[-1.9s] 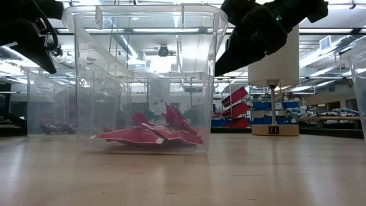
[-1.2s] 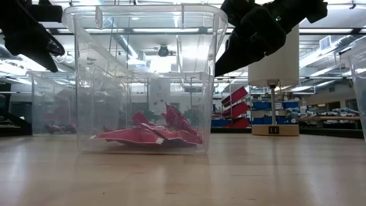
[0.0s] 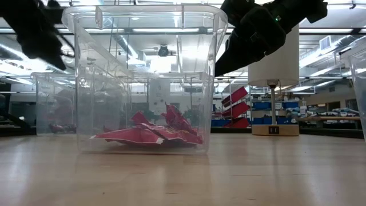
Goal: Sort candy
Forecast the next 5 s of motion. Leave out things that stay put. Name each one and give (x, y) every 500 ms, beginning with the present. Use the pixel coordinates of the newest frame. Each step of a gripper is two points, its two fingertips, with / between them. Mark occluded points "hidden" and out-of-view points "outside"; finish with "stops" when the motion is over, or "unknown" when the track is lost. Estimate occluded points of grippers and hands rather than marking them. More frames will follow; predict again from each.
robot's left gripper: (65, 69)/(65, 69) (54, 66)/(54, 66) (58, 81)/(58, 81) (59, 83)/(59, 83) (58, 83)/(58, 83) (72, 65)/(72, 65) (104, 28)/(104, 28) (106, 10)/(106, 10) (100, 19)/(100, 19) (97, 22)/(97, 22) (94, 26)/(94, 26)
robot's right gripper: (209, 76)/(209, 76) (209, 76)/(209, 76) (209, 76)/(209, 76) (209, 76)/(209, 76) (209, 76)/(209, 76) (212, 57)/(212, 57) outside outside outside (200, 20)/(200, 20) (193, 43)/(193, 43)

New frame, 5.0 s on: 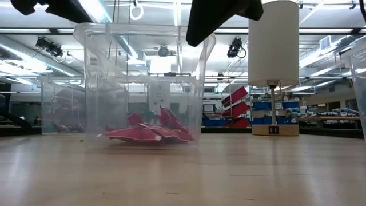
clear bin with red candies: (144, 88) (140, 93) (134, 96) (132, 98) (129, 99) (130, 100) (132, 101) (134, 103) (138, 104) (141, 105) (144, 106)
robot's left gripper: (94, 26)/(94, 26) (85, 33)/(85, 33) stops
robot's right gripper: (193, 43)/(193, 43) (181, 58)/(181, 58) (169, 62)/(169, 62) (161, 64)/(161, 64) (146, 60)/(146, 60) (130, 66)/(130, 66) (130, 72)/(130, 72) (134, 76)/(134, 76) (137, 79)/(137, 79) (142, 83)/(142, 83) (140, 81)/(140, 81)

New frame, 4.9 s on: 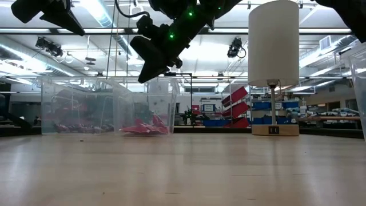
clear bin with gold candies: (361, 87) (361, 87) (361, 87) (361, 87) (361, 87) (359, 87) (355, 86) (348, 86) (335, 86) (319, 86) (306, 85)
robot's right gripper: (140, 81)/(140, 81) (138, 73)/(138, 73) (186, 28)/(186, 28) outside outside outside outside (355, 62)/(355, 62) (288, 62)/(288, 62) (245, 63)/(245, 63) (223, 66)/(223, 66)

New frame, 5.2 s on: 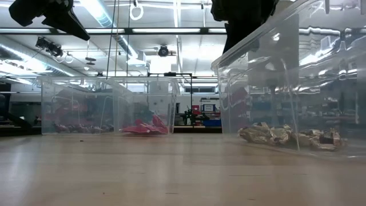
clear bin with gold candies: (302, 85) (302, 85) (302, 85) (299, 85) (296, 85) (292, 85) (282, 87) (271, 90) (258, 92) (249, 94) (244, 96)
robot's right gripper: (222, 67)/(222, 67) (242, 16)/(242, 16) outside outside outside outside outside (343, 43)/(343, 43) (309, 44)/(309, 44) (291, 51)/(291, 51) (273, 52)/(273, 52)

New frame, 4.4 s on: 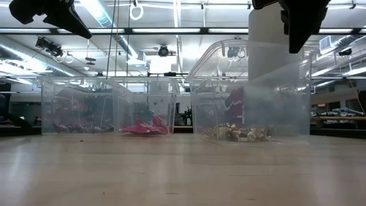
clear bin with gold candies: (250, 94) (245, 95) (239, 97) (233, 98) (230, 99) (228, 100) (225, 101) stops
robot's right gripper: (295, 50)/(295, 50) (276, 51)/(276, 51) (264, 55)/(264, 55) (253, 56)/(253, 56) (245, 58)/(245, 58) (242, 60)/(242, 60) (232, 58)/(232, 58) (225, 55)/(225, 55) (226, 53)/(226, 53) (235, 56)/(235, 56) (240, 74)/(240, 74)

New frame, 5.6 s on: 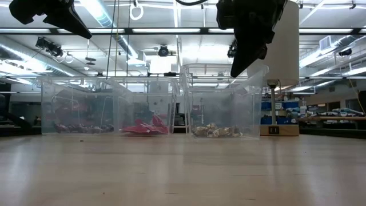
clear bin with gold candies: (224, 102) (222, 102) (221, 103) (220, 103) (219, 104) (218, 104) (217, 105) stops
robot's right gripper: (233, 75)/(233, 75) (232, 77)/(232, 77) (229, 77)/(229, 77) (227, 78)/(227, 78) (224, 79)/(224, 79) (222, 80)/(222, 80) (221, 80)/(221, 80) (220, 81)/(220, 81) (219, 82)/(219, 82) (215, 81)/(215, 81) (216, 81)/(216, 81)

